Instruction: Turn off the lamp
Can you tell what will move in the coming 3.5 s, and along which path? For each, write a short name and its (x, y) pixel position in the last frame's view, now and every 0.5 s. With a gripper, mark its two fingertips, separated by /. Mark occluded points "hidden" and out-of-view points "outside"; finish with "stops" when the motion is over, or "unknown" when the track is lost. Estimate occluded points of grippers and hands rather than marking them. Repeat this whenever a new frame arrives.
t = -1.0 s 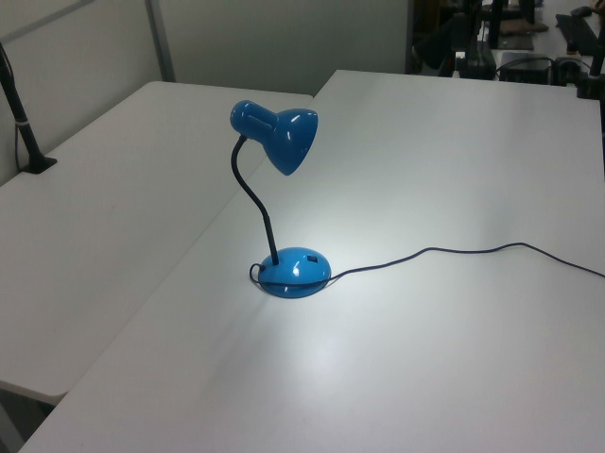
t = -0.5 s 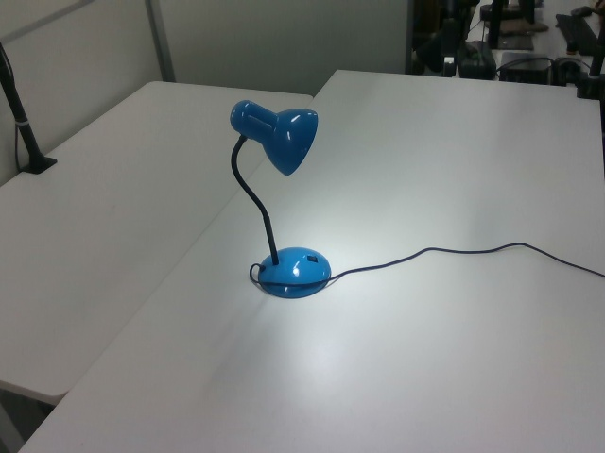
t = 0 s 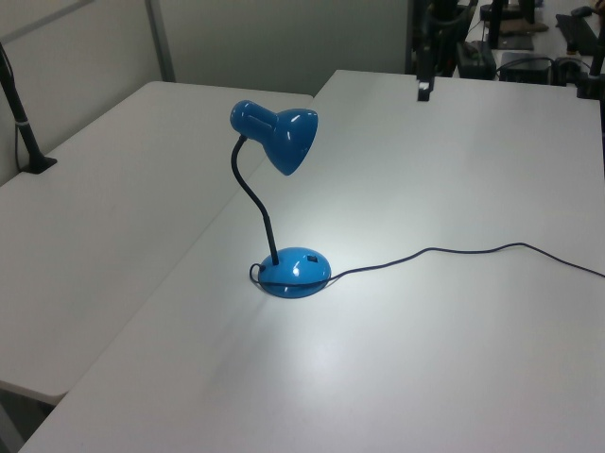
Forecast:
gripper: (424, 93)/(420, 103) (361, 173)/(361, 174) (336, 221)/(336, 221) (316, 252)/(317, 253) (312, 253)/(312, 253) (309, 254)/(309, 254) (310, 259)/(310, 260) (325, 265)/(325, 265)

